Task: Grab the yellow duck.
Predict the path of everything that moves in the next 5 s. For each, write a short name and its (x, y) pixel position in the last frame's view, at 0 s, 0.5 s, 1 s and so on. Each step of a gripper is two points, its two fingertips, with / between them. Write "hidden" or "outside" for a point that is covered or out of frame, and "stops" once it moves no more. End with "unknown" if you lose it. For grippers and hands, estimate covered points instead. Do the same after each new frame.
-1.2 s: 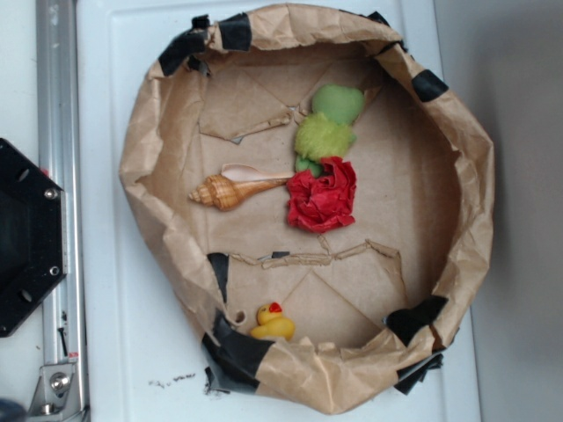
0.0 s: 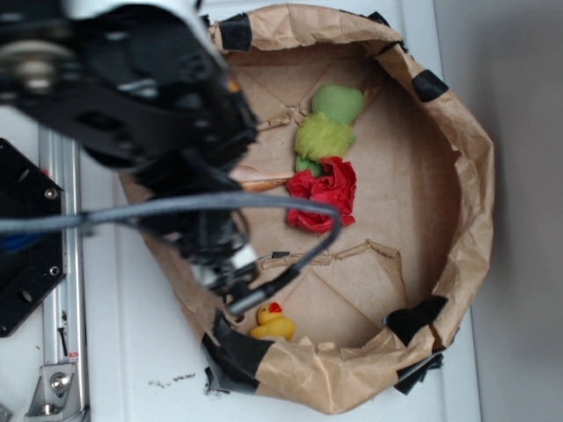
yellow rubber duck: (273, 324) (273, 324) (271, 332) hidden hidden hidden (216, 274) (216, 274) (216, 274) hidden hidden
robot's right gripper: (184, 153)/(226, 243) (265, 192)/(294, 272) (267, 262)/(288, 339) (271, 297)/(283, 378) (260, 298)/(264, 367) (238, 230)/(243, 261) (249, 180)/(257, 213) (230, 177)/(251, 255) (222, 246)/(241, 324) (220, 285)/(238, 348) (218, 284)/(231, 335)

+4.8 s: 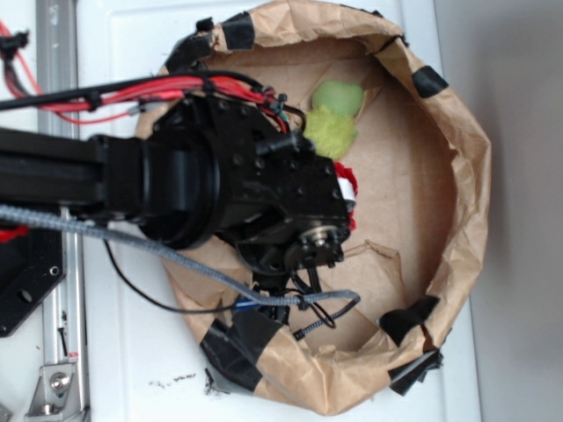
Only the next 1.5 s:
robot's right gripper: (217, 291)/(232, 342) (220, 267)/(232, 320) (287, 194)/(304, 256) (323, 194)/(334, 262)

